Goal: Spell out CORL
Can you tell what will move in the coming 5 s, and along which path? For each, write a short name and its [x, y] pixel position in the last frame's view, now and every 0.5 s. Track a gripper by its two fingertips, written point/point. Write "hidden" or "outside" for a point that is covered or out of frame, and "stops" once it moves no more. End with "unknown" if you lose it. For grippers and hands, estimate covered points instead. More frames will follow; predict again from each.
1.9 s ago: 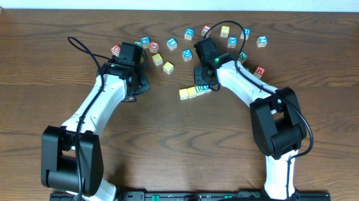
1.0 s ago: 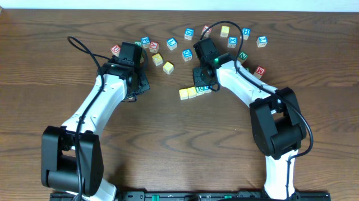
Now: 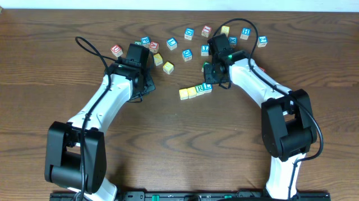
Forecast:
blue L letter block: [208, 88] [208, 88] [208, 88] [208, 88] [208, 88] [208, 88] [206, 89] [204, 90] [203, 90] stops
robot's left gripper: [141, 89]/[142, 89] [141, 89]/[142, 89] [142, 89]/[143, 89] [146, 89]/[146, 88] [146, 88]/[147, 87] [154, 90]/[155, 90] [166, 95]/[166, 95] [171, 95]/[172, 95] [171, 95]/[172, 95] [171, 92]/[172, 92] [171, 90]/[172, 89]
robot's right gripper: [212, 77]/[213, 77] [209, 78]/[210, 78] [208, 80]/[209, 80] [205, 79]/[205, 79] [215, 77]/[215, 77] [214, 82]/[215, 82] [211, 84]/[212, 84] [208, 86]/[209, 86] [208, 90]/[208, 90] [206, 92]/[206, 92] [206, 92]/[206, 92]

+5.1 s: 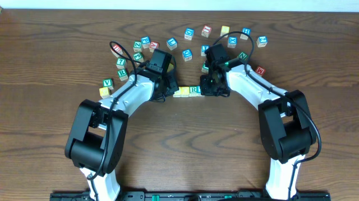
robot's left gripper: [171, 90]/[172, 89] [171, 92]/[172, 91] [172, 89]/[172, 89] [172, 89]/[172, 88] [172, 89]/[173, 88] [172, 89]/[172, 88] [157, 85]/[157, 85] [154, 81]/[155, 80] [154, 81]/[155, 80] [154, 81]/[155, 80] [138, 70]/[139, 69]
robot's right gripper: [206, 91]/[206, 91] [205, 90]/[206, 90] [205, 88]/[206, 88] [206, 87]/[206, 87] [206, 89]/[206, 89] [206, 89]/[206, 89] [207, 88]/[208, 88] [207, 90]/[208, 90] [204, 92]/[205, 92] [204, 92]/[205, 92] [215, 83]/[217, 83]

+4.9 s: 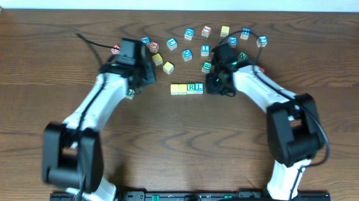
robot's left gripper: [147, 75]/[148, 75] [106, 72]/[107, 72] [77, 92]/[104, 78] [77, 93]/[104, 78] [77, 93]/[104, 78] [77, 93]/[104, 78] [77, 93]/[104, 78] [77, 93]/[104, 78] [77, 93]/[104, 78] [77, 93]/[104, 78] [70, 92]/[99, 77]
robot's right gripper: [211, 88]/[213, 88] [228, 73]/[232, 74] [239, 66]/[259, 67] [236, 74]/[265, 74] [237, 73]/[266, 74] [250, 67]/[284, 61] [255, 112]/[286, 106] [249, 117]/[279, 111] stops

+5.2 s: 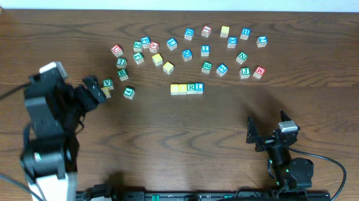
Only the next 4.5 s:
robot's left gripper: [65, 93]/[94, 79] [78, 110]/[107, 103] [84, 119]/[114, 114] stops

